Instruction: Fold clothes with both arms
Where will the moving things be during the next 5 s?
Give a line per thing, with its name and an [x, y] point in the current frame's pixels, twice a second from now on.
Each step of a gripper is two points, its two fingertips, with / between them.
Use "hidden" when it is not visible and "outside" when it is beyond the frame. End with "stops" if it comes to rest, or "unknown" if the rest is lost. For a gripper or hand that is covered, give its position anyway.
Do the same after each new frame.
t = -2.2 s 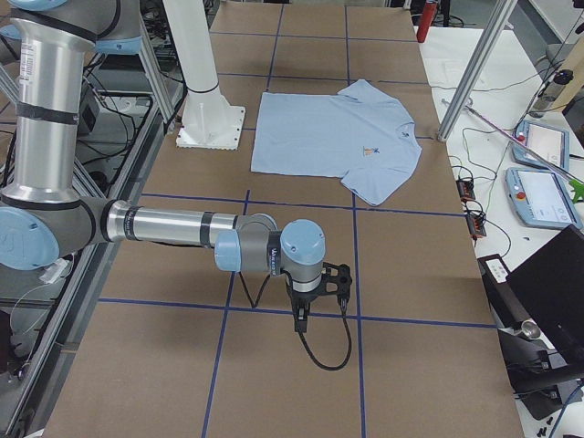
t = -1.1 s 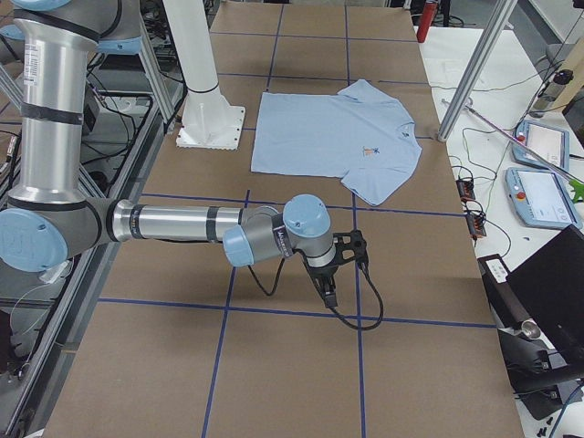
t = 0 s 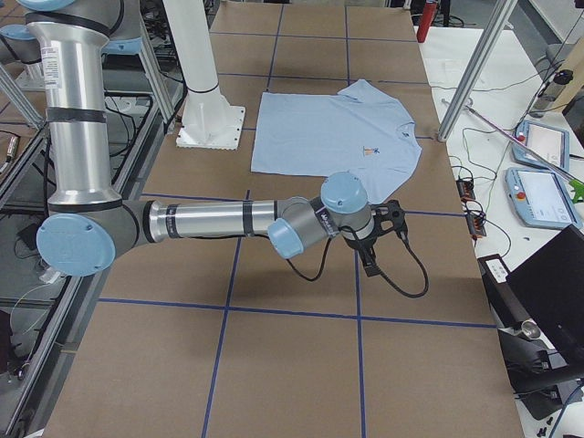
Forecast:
robot's right gripper: [366, 238]/[374, 268] [384, 199]/[390, 224] [391, 182]/[395, 203] [382, 189]/[385, 207] [379, 195]/[381, 209] [380, 200]/[380, 201] [385, 181]/[385, 181] [380, 153]/[380, 154] [375, 149]/[375, 150] [375, 138]/[374, 146] [390, 128]/[390, 143]

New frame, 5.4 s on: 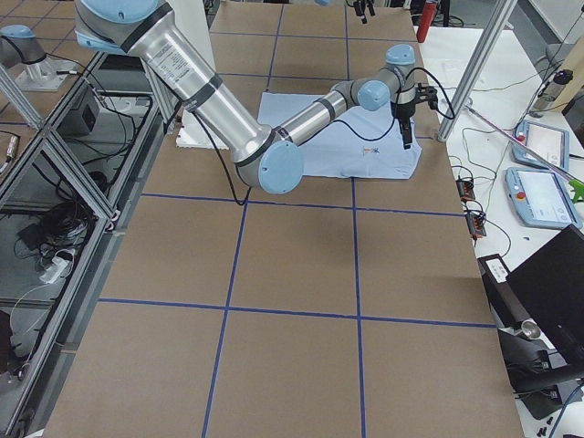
robot's left gripper: [372, 17]/[364, 24] [374, 44]/[369, 52] [366, 69]/[365, 74] [364, 76]/[365, 80] [363, 80]/[363, 84] [361, 83]/[361, 85] [364, 84]/[364, 84] [365, 91]/[365, 91] [362, 107]/[362, 108] [362, 110]/[362, 110] [360, 98]/[359, 107]
robot's right gripper: [402, 132]/[406, 148] [409, 160]/[418, 180] [402, 183]/[413, 206] [401, 186]/[412, 209] [401, 186]/[412, 209] [401, 186]/[412, 209] [401, 187]/[412, 210] [401, 186]/[412, 209] [401, 187]/[411, 210] [401, 188]/[411, 211] [389, 181]/[396, 204]

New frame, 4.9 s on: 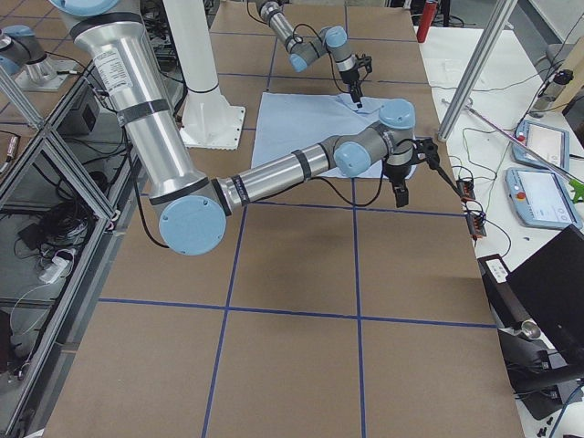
robot's left gripper: [361, 100]/[360, 108] [346, 85]/[344, 94] [320, 78]/[317, 84] [292, 79]/[290, 85] [272, 88]/[271, 93] [266, 93]/[265, 98] stops
robot's right gripper: [393, 182]/[400, 205] [347, 166]/[347, 188] [296, 156]/[290, 175] [268, 150]/[260, 166] [266, 153]/[258, 168] [266, 153]/[258, 168] [266, 154]/[258, 170] [265, 156]/[257, 171] [261, 159]/[253, 172] [256, 165]/[249, 176] [254, 165]/[247, 174]

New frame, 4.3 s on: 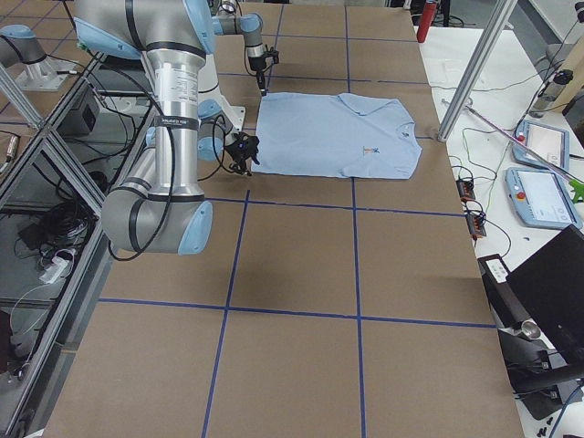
robot's left gripper: [265, 97]/[265, 97] [264, 97]/[264, 97] [264, 97]/[264, 97] [264, 97]/[264, 97] [263, 94]/[263, 94] [250, 57]/[250, 57] [273, 44]/[273, 44] [318, 47]/[318, 47] [349, 66]/[349, 66] [361, 80]/[361, 80] [362, 85]/[362, 85]
robot's right gripper: [258, 165]/[251, 175] [254, 165]/[247, 175] [254, 165]/[248, 174] [254, 168]/[252, 171] [257, 163]/[257, 163] [247, 133]/[247, 134] [273, 121]/[273, 121] [328, 124]/[328, 124] [360, 136]/[360, 136] [377, 152]/[376, 153] [375, 159]/[375, 160]

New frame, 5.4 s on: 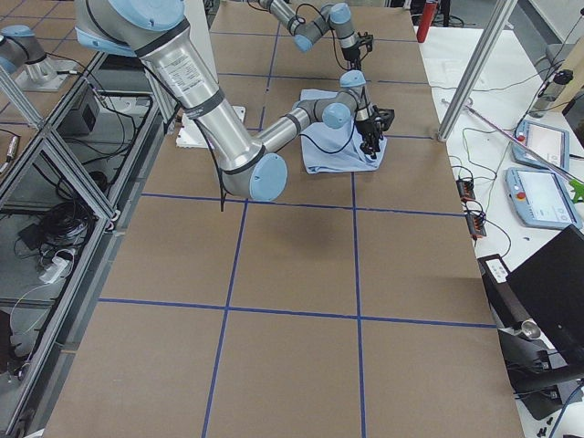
light blue T-shirt: [342, 132] [342, 132] [342, 132] [342, 132] [342, 132] [343, 132] [351, 125] [361, 116] [368, 109] stops
robot's left gripper: [360, 80]/[359, 84] [336, 69]/[333, 78] [313, 79]/[311, 87] [307, 88]/[306, 93] [302, 93]/[301, 97] [302, 95]/[302, 95] [321, 84]/[321, 84] [359, 75]/[359, 75] [392, 71]/[392, 71] [394, 66]/[394, 68] [391, 60]/[387, 71]
robot's right gripper: [377, 153]/[374, 159] [378, 143]/[372, 158] [377, 142]/[372, 157] [377, 143]/[372, 158] [377, 145]/[371, 160] [377, 144]/[371, 160] [376, 143]/[371, 159] [376, 143]/[371, 159] [376, 140]/[370, 157] [374, 137]/[369, 154] [374, 129]/[367, 145]

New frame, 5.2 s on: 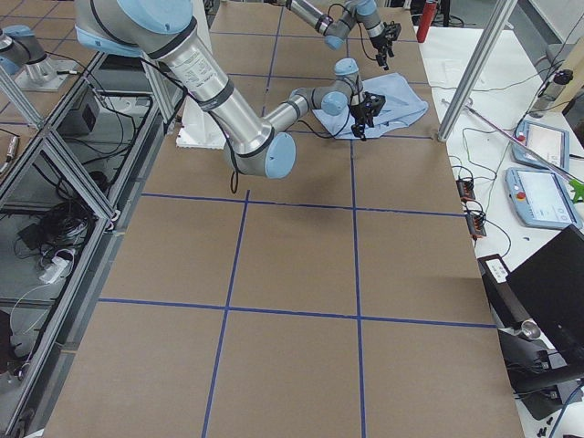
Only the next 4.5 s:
light blue T-shirt: [371, 108] [371, 108] [370, 108] [366, 111] [358, 118] [351, 125] [338, 133] [330, 137] stops
robot's right gripper: [371, 127]/[363, 141] [361, 131]/[355, 141] [358, 132]/[353, 141] [355, 134]/[353, 138] [349, 135]/[349, 135] [315, 147]/[315, 147] [289, 154]/[289, 155] [290, 137]/[287, 151] [277, 138]/[280, 152] [272, 141]/[275, 151]

